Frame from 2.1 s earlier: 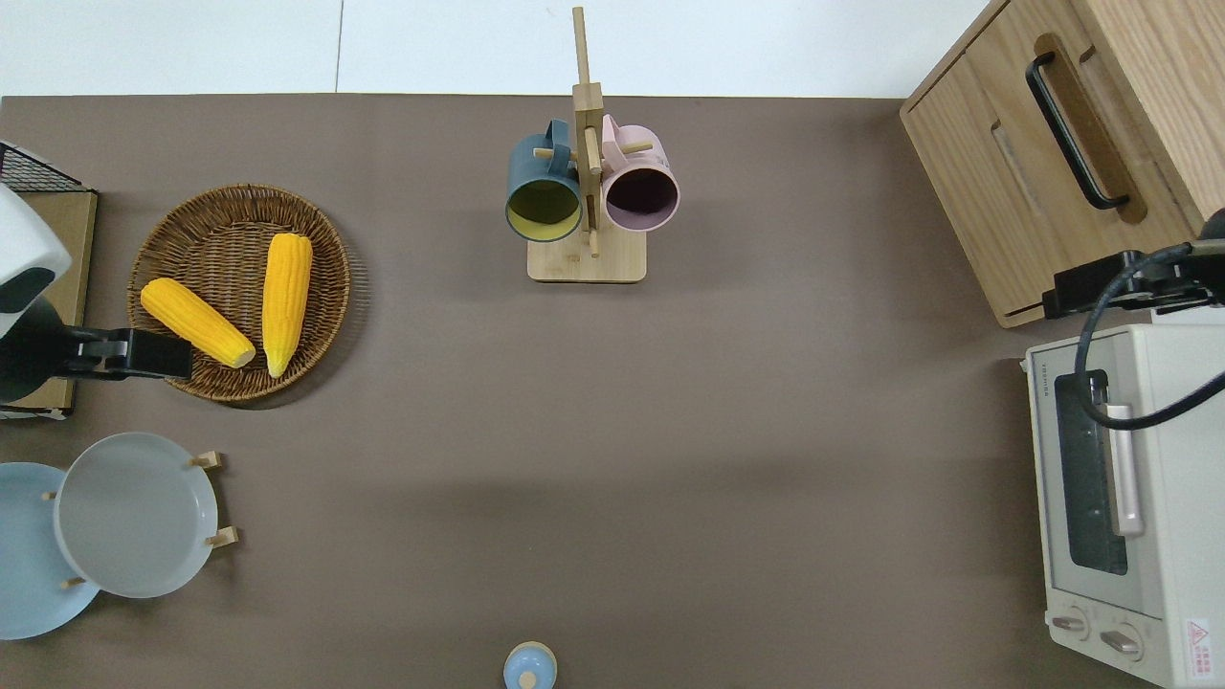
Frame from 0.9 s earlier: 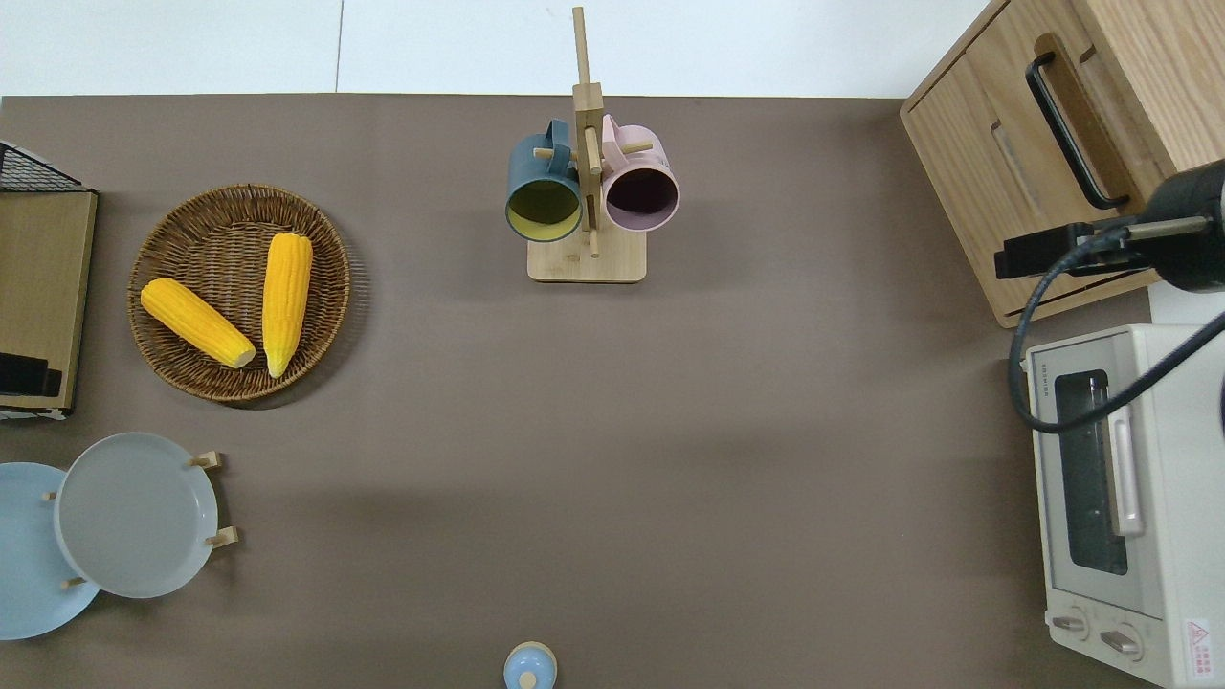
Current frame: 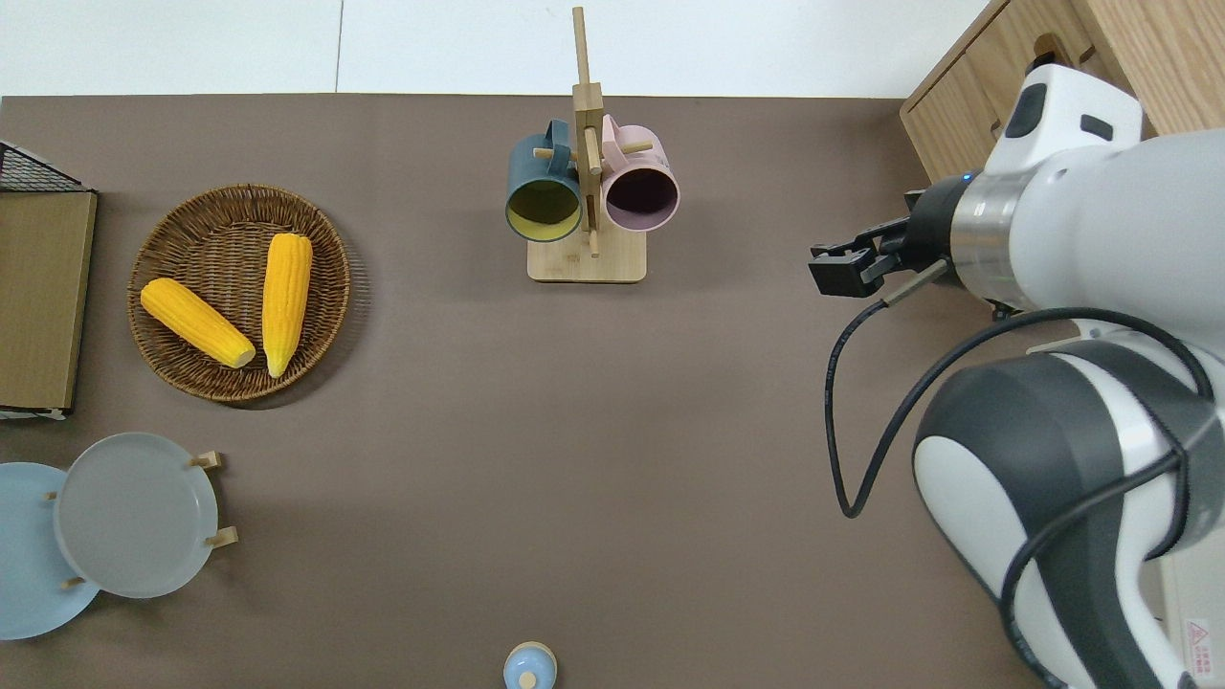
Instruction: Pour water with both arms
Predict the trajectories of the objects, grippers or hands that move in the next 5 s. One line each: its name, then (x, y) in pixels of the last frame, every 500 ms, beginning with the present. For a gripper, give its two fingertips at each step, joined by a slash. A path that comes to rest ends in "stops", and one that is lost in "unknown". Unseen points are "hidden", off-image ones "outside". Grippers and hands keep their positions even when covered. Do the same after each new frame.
right gripper: (812, 255)/(821, 289) (755, 254)/(772, 286) (717, 252)/(737, 276) (693, 229)/(718, 249) (668, 208)/(698, 224) (652, 199)/(684, 212) (650, 198)/(680, 209) (647, 197)/(675, 205) (652, 196)/(675, 202) (659, 194)/(676, 200) (662, 192)/(677, 197)

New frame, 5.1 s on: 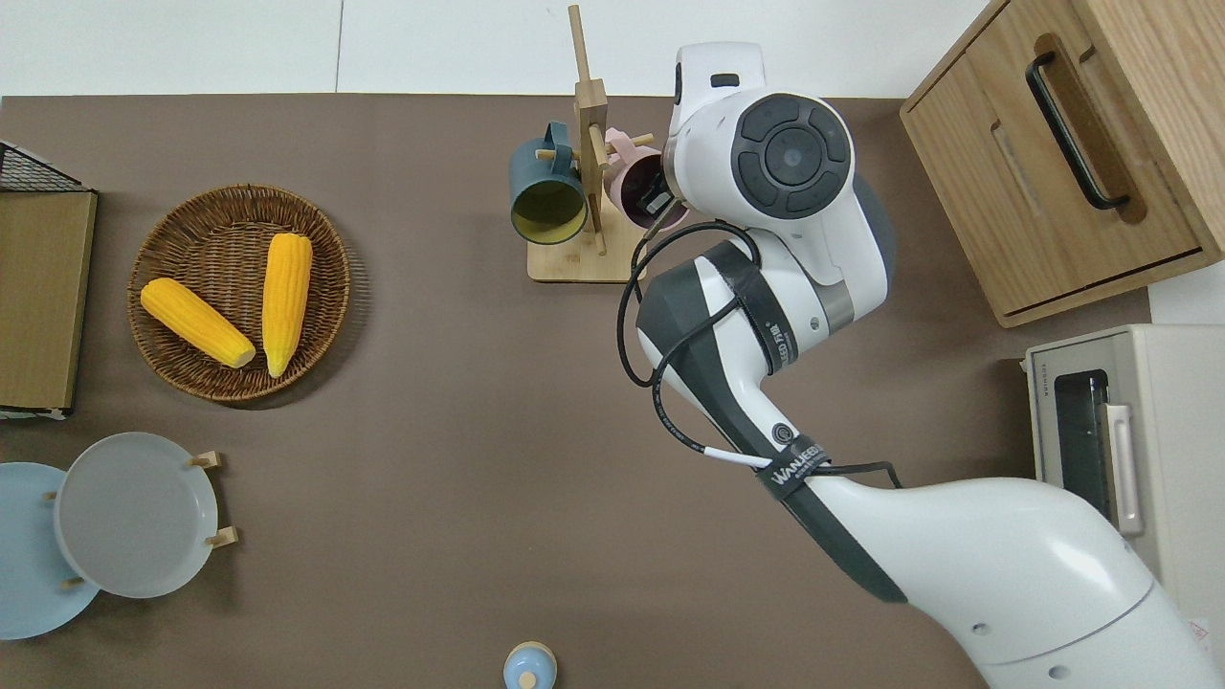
pink mug: (645, 182) (650, 175) (664, 167) (689, 159) (754, 149) (819, 184) (855, 270) (771, 337) (634, 367) (541, 396) (468, 425)
white and steel bottle: hidden hidden hidden hidden hidden hidden (12, 316) (36, 362) (72, 402) (122, 447) (166, 483)
left gripper: outside outside outside outside outside outside outside (73, 352)/(52, 402) (127, 395)/(99, 451) (185, 445)/(157, 502) (228, 481)/(204, 538)
right gripper: (662, 191)/(678, 197) (668, 184)/(683, 190) (683, 176)/(698, 182) (709, 168)/(724, 174) (778, 159)/(793, 165) (848, 193)/(863, 200) (888, 278)/(902, 289) (804, 326)/(817, 338) (658, 348)/(672, 355) (556, 378)/(570, 382) (476, 409)/(489, 410)

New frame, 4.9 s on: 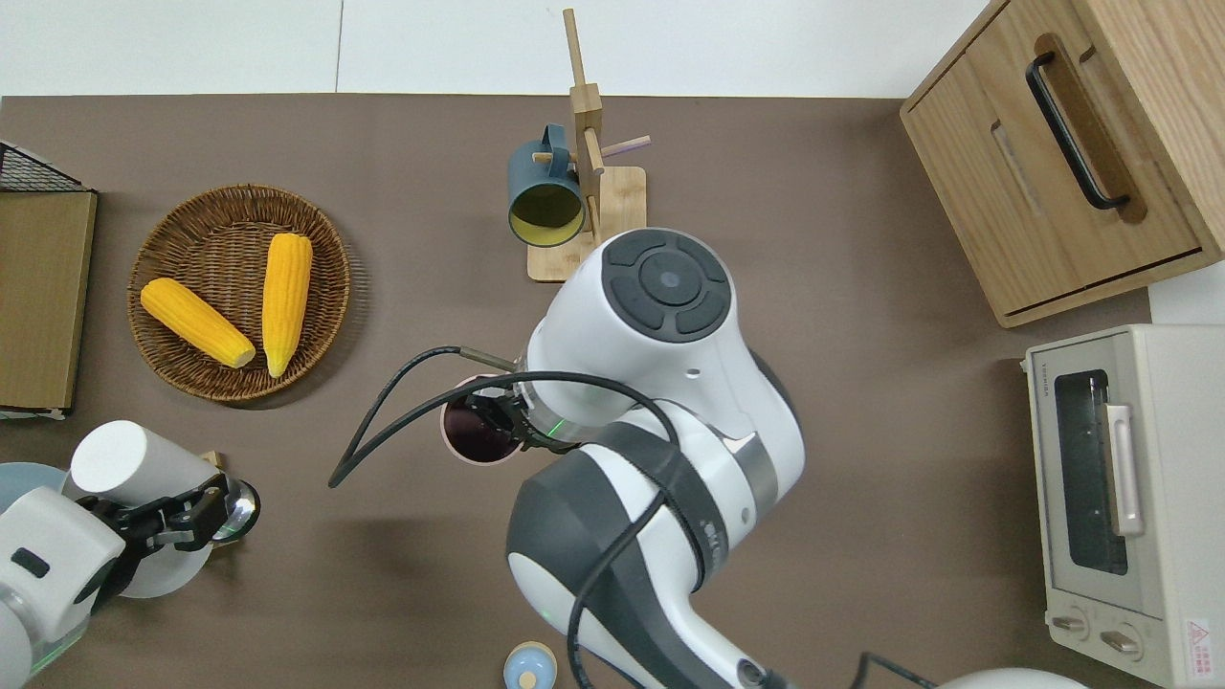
pink mug: (486, 419) (420, 438) (402, 440) (394, 435) stops
white and steel bottle: (163, 482) (176, 484) (176, 484) (178, 486) (188, 489) (232, 498) (262, 506) (287, 514) (300, 514) (311, 513) (324, 514)
left gripper: (224, 480)/(199, 538) (239, 484)/(216, 540) (239, 484)/(216, 540) (241, 486)/(218, 541) (249, 489)/(228, 547) (290, 501)/(265, 557) (317, 510)/(295, 565) (341, 518)/(322, 574) (351, 520)/(334, 572) (360, 521)/(346, 569) (369, 524)/(358, 566)
right gripper: (496, 404)/(509, 406) (425, 423)/(439, 421) (406, 427)/(421, 423) (393, 428)/(423, 415) (394, 402)/(426, 389) (572, 361)/(603, 344) (777, 322)/(798, 323) (984, 284)/(992, 307) (1002, 280)/(1009, 305) stops

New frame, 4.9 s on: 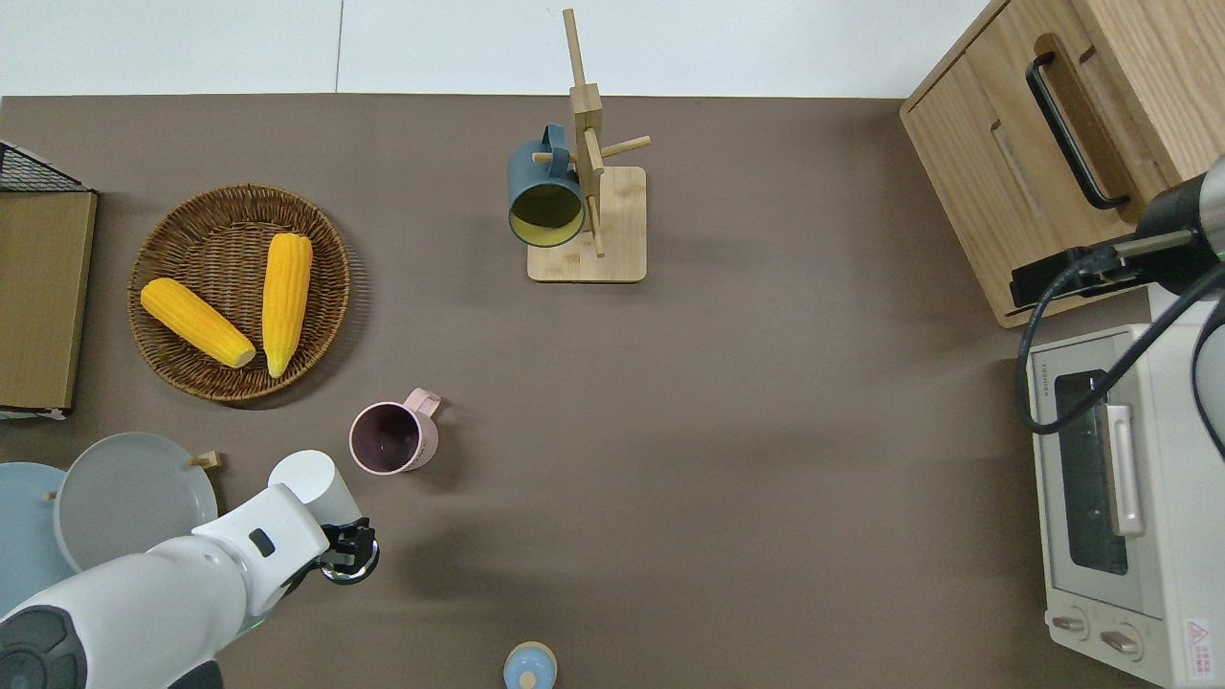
white and steel bottle: (322, 513) (336, 516) (343, 515) stops
left gripper: (367, 522)/(356, 566) (379, 526)/(368, 557) (388, 520)/(379, 544) (393, 514)/(385, 538) (394, 511)/(387, 538) (395, 510)/(389, 538) (395, 511)/(389, 540) (396, 512)/(390, 541) (396, 512)/(390, 541) (395, 508)/(389, 537) (393, 519)/(384, 544)

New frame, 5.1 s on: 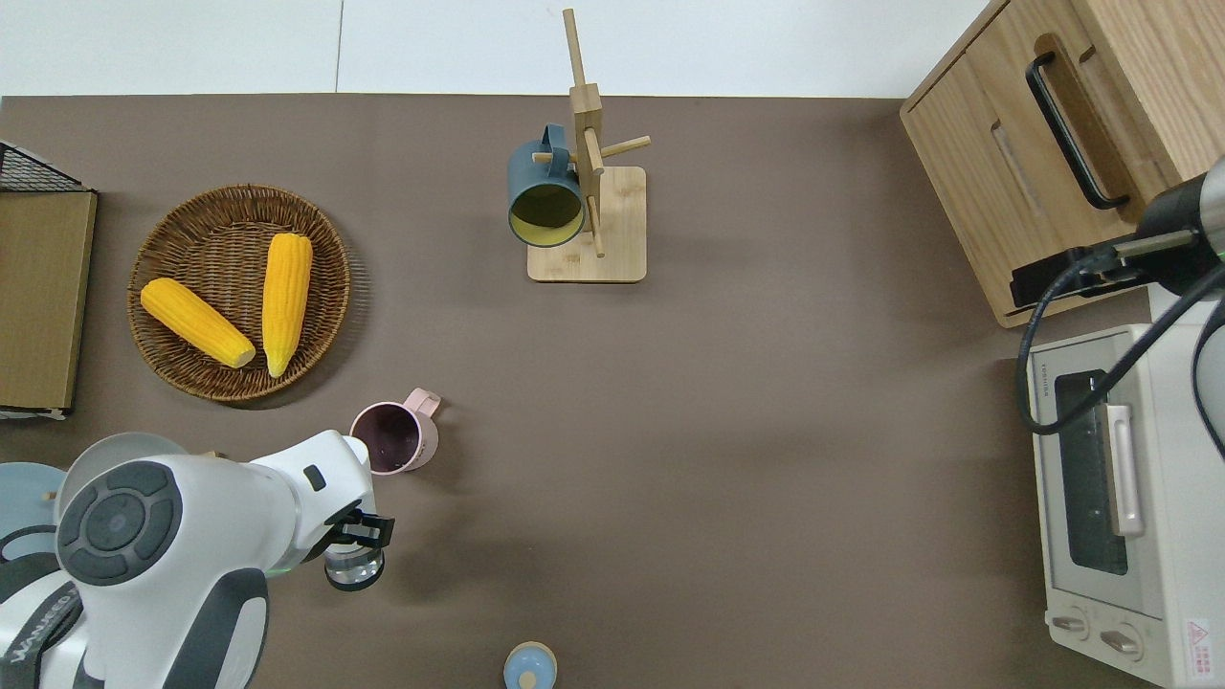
white and steel bottle: (346, 513) (336, 506) (285, 470) (205, 404) (96, 326) (13, 284) hidden hidden hidden hidden hidden
left gripper: (392, 521)/(383, 545) (378, 515)/(365, 549) (333, 476)/(317, 519) (265, 408)/(245, 455) (176, 333)/(155, 381) outside outside outside outside outside outside

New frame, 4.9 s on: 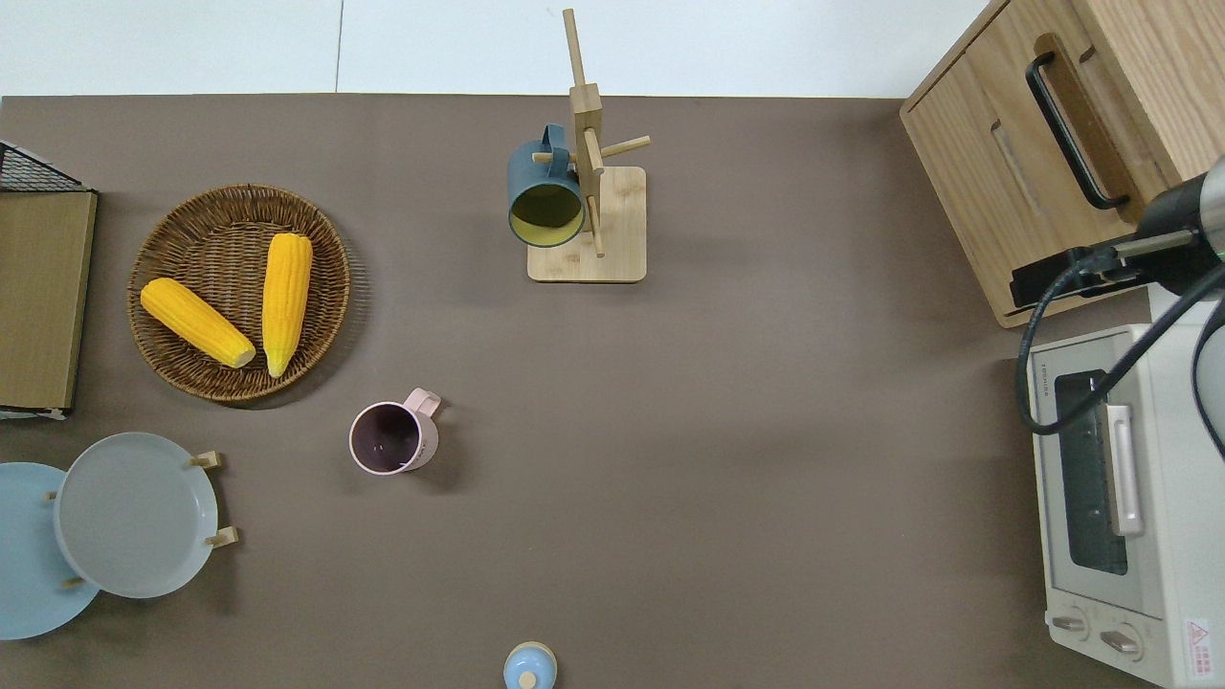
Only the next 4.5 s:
left gripper: outside outside outside outside outside outside outside (8, 341)/(8, 360) (86, 342)/(86, 364) (159, 331)/(159, 354)

